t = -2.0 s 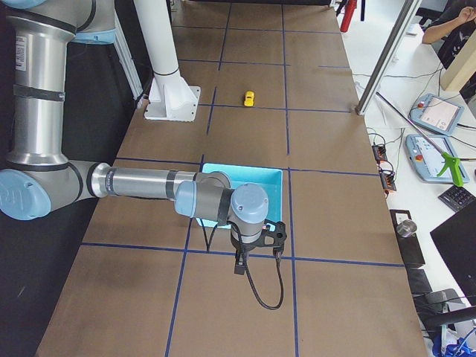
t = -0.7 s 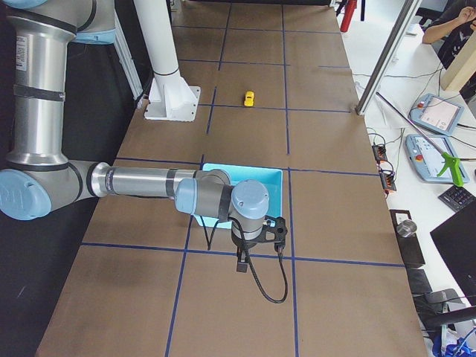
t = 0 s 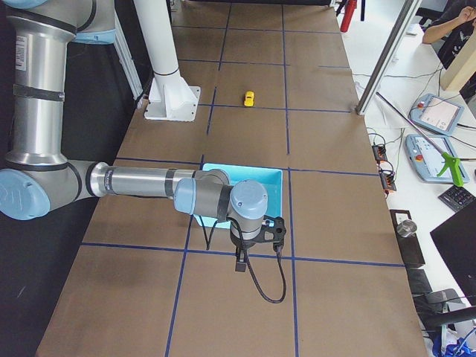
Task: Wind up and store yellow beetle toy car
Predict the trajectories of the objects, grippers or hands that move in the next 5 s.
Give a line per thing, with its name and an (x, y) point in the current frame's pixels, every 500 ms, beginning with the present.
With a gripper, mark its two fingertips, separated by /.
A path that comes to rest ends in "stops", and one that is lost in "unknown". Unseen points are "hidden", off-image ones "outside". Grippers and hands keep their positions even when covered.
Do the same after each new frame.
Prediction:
robot's left gripper: outside outside outside/(264, 4) (278, 15)/(267, 22) (273, 33)/(259, 38) (270, 53)/(255, 54) (272, 65)/(256, 65) (262, 79)/(246, 79) (257, 90)/(241, 89) (258, 95)/(243, 94) (258, 98)/(242, 97)

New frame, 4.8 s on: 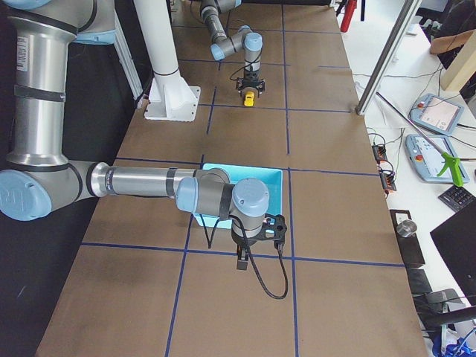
yellow beetle toy car: (249, 99) (249, 99) (249, 99) (250, 98) (252, 97) (254, 95) (255, 95) (255, 94) (254, 93) (255, 91) (255, 89)
robot's left gripper: (258, 97)/(242, 96) (258, 100)/(242, 99) (256, 101)/(241, 100) (255, 102)/(241, 101) (254, 103)/(245, 102) (259, 100)/(250, 100) (259, 100)/(251, 100) (260, 100)/(251, 100) (259, 99)/(250, 99) (258, 98)/(250, 98) (259, 94)/(251, 94)

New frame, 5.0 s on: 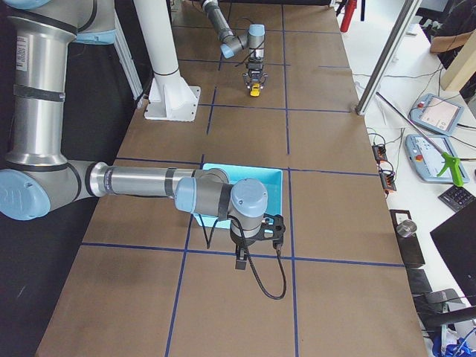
yellow beetle toy car: (255, 89) (254, 88) (253, 86) (248, 105) (241, 135) (234, 164) hidden hidden (234, 164) stops
robot's left gripper: (259, 94)/(251, 94) (260, 85)/(252, 85) (263, 74)/(251, 73) (267, 68)/(253, 68) (273, 57)/(259, 56) (275, 40)/(263, 40) (278, 21)/(269, 24) (278, 7)/(273, 13) outside/(274, 3) outside outside
robot's right gripper: (243, 236)/(240, 263) (243, 235)/(241, 263) (243, 235)/(241, 263) (243, 235)/(241, 262) (243, 235)/(241, 262) (244, 233)/(242, 260) (245, 229)/(243, 256) (247, 210)/(251, 236) (242, 178)/(253, 199) (236, 159)/(254, 172) (235, 147)/(255, 153)

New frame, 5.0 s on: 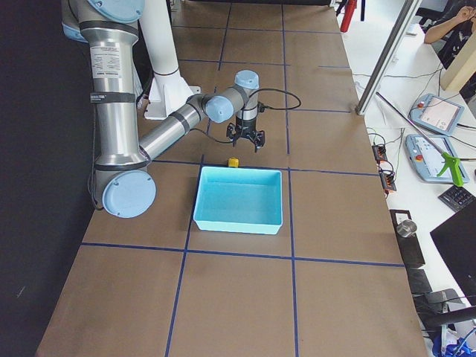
yellow beetle toy car: (234, 164) (234, 164) (234, 164) (234, 164) (233, 164) (233, 163) (233, 161) (235, 169) (240, 187) (241, 196) (241, 204)
robot's right gripper: (235, 147)/(255, 153) (228, 154)/(247, 157) (225, 164)/(244, 166) (226, 167)/(244, 169) (228, 168)/(242, 170) (227, 163)/(236, 164) (225, 150)/(235, 151) (231, 172)/(241, 172) (235, 190)/(246, 190) (239, 206)/(250, 206) (237, 210)/(247, 211)

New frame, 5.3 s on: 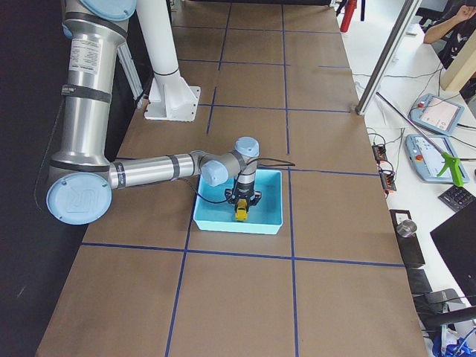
robot's right gripper: (236, 209)/(246, 210) (236, 209)/(246, 210) (233, 206)/(246, 208) (228, 191)/(249, 194) (228, 188)/(250, 198) (225, 203)/(237, 226) (229, 220)/(227, 246) (230, 230)/(228, 257) (231, 239)/(229, 266) (231, 239)/(229, 266) (233, 236)/(232, 264)

